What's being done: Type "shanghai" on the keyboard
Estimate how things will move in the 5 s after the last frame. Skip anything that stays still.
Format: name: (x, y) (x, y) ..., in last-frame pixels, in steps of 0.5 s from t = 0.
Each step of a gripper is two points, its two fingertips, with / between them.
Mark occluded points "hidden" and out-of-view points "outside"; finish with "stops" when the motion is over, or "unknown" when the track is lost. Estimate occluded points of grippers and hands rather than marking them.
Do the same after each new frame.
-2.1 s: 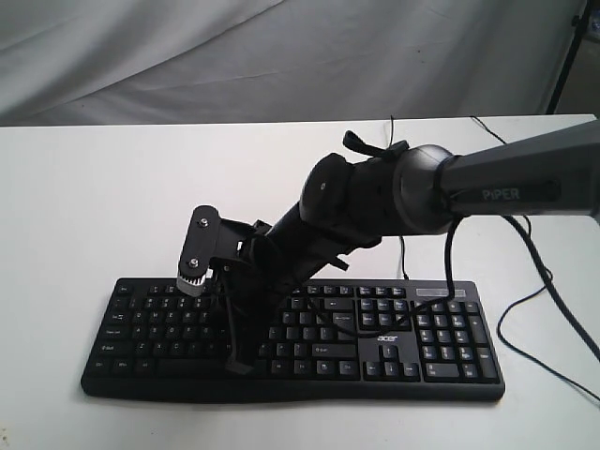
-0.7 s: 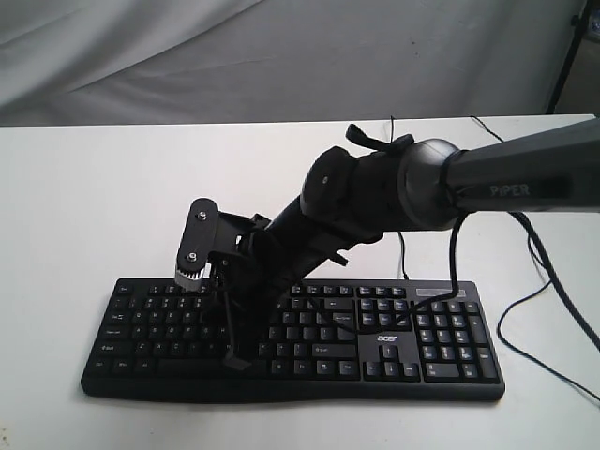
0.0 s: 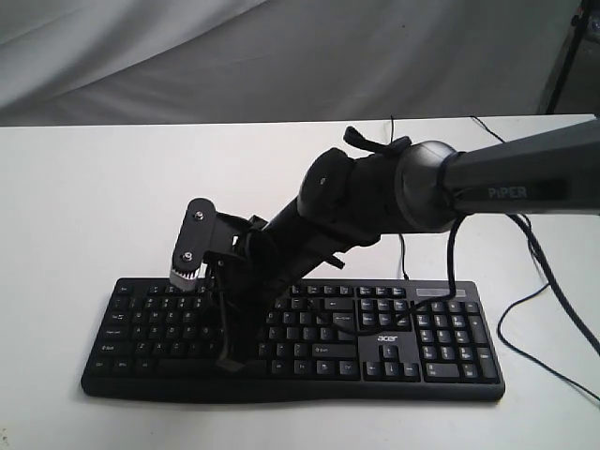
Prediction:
robot's right gripper: (205, 322)/(205, 322) (131, 323)/(131, 323) (122, 323)/(122, 323) (125, 325)/(125, 325) (126, 328)/(126, 328) (127, 329)/(127, 329) (131, 335)/(131, 335) (120, 325)/(120, 325) (142, 330)/(142, 330) (234, 326)/(234, 326) (239, 320)/(239, 320)

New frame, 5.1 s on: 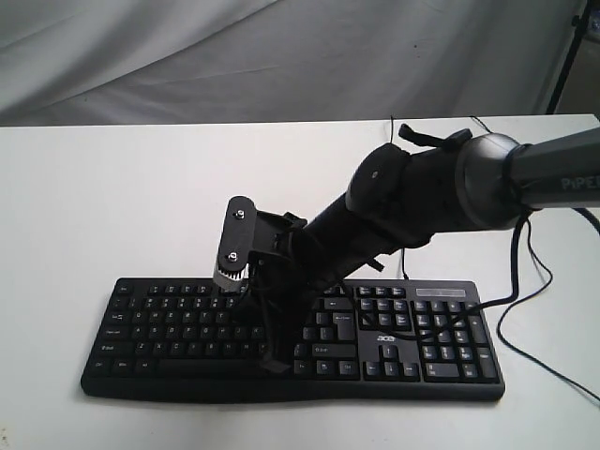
robot's right gripper: (239, 320)/(239, 320) (241, 312)/(241, 312) (246, 299)/(246, 299) (240, 299)/(240, 299) (246, 307)/(246, 307) (247, 314)/(247, 314) (247, 314)/(247, 314) (247, 316)/(247, 316) (243, 303)/(243, 303) (233, 286)/(233, 286) (258, 217)/(258, 217)

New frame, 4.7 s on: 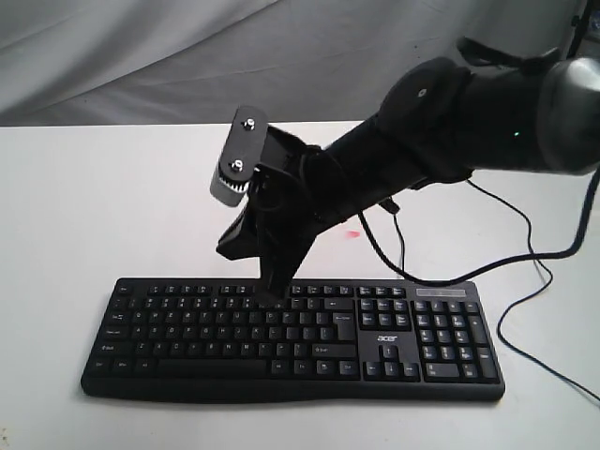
robot's right gripper: (225, 254)/(225, 254) (316, 187)/(316, 187) (362, 143)/(362, 143) (378, 119)/(378, 119) (392, 101)/(392, 101) (414, 70)/(414, 70) (470, 8)/(470, 8) (477, 4)/(477, 4) (572, 39)/(572, 39) outside outside

